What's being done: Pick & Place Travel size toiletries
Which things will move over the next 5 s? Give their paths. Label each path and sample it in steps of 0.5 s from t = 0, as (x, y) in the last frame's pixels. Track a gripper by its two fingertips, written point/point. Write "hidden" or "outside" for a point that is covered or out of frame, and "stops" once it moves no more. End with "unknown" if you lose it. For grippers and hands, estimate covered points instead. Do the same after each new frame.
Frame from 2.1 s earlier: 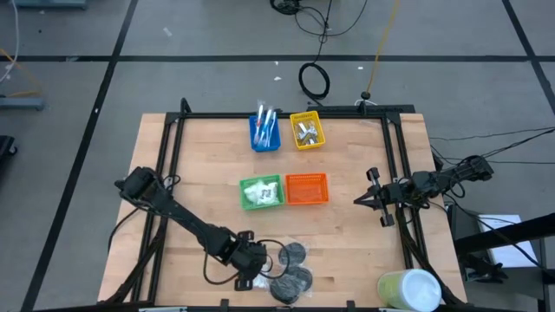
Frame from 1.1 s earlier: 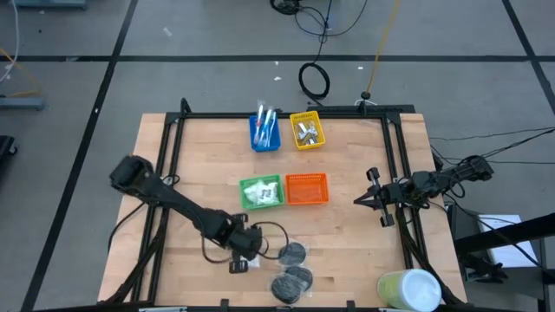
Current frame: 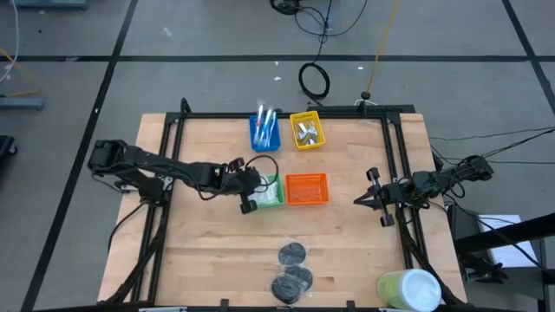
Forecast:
wrapped dark round pad: (286, 289) (286, 289) (286, 289) (286, 289) (286, 289) (287, 288) (287, 285) (293, 268) (306, 230) (310, 188) (309, 189)
robot's left gripper: (259, 185)/(259, 185) (253, 190)/(253, 191) (256, 185)/(258, 191) (268, 208)/(267, 224) (279, 257)/(273, 273) (280, 265)/(276, 280) (280, 267)/(279, 272) (285, 263)/(285, 263) (297, 210)/(297, 210) (302, 183)/(302, 183) (300, 177)/(301, 182)

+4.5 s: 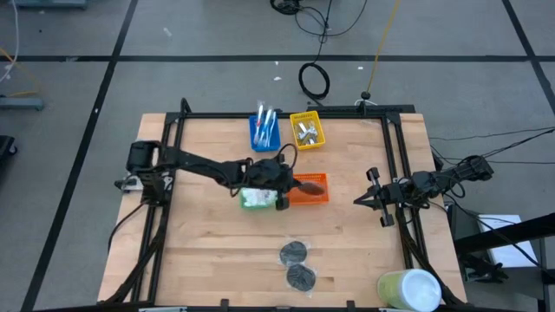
wrapped dark round pad: (293, 253) (293, 253) (293, 253) (293, 253) (293, 253) (293, 253) (294, 247) (297, 228) (301, 209) (306, 192) (310, 182)
robot's left gripper: (302, 183)/(302, 183) (300, 177)/(301, 182) (297, 198)/(295, 214) (289, 235)/(286, 250) (289, 231)/(288, 244) (288, 235)/(287, 245) (289, 236)/(289, 236) (294, 225)/(294, 225) (300, 186)/(300, 186) (307, 179)/(307, 179) (299, 181)/(300, 191)

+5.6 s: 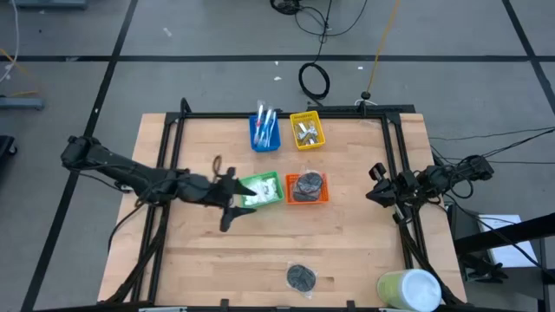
wrapped dark round pad: (301, 278) (301, 278) (301, 278) (301, 278) (301, 278) (301, 275) (295, 246) (298, 222) (304, 199) (306, 194) (308, 193)
robot's left gripper: (259, 193)/(258, 209) (234, 199)/(231, 213) (225, 190)/(223, 204) (225, 191)/(223, 205) (225, 191)/(223, 205) (225, 191)/(223, 205) (225, 191)/(223, 205) (225, 191)/(223, 205) (225, 191)/(223, 205) (225, 191)/(223, 203) (222, 181)/(219, 191)
robot's right gripper: (366, 197)/(366, 197) (367, 193)/(367, 193) (335, 213)/(335, 213) (297, 276)/(292, 260) (298, 280)/(294, 264) (299, 270)/(297, 264) (296, 257)/(296, 257) (302, 187)/(302, 187) (305, 189)/(305, 185) (332, 184)/(332, 169) (352, 186)/(351, 172)

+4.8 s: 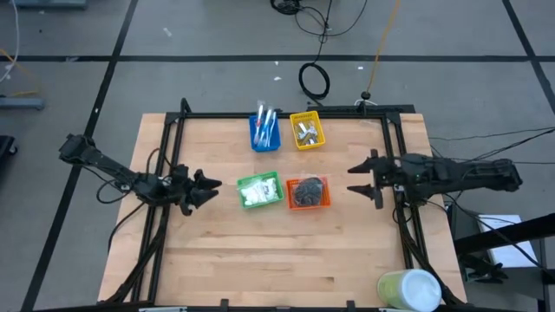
robot's left gripper: (222, 183)/(219, 192) (224, 181)/(225, 193) (222, 173)/(224, 186) (214, 162)/(217, 174) stops

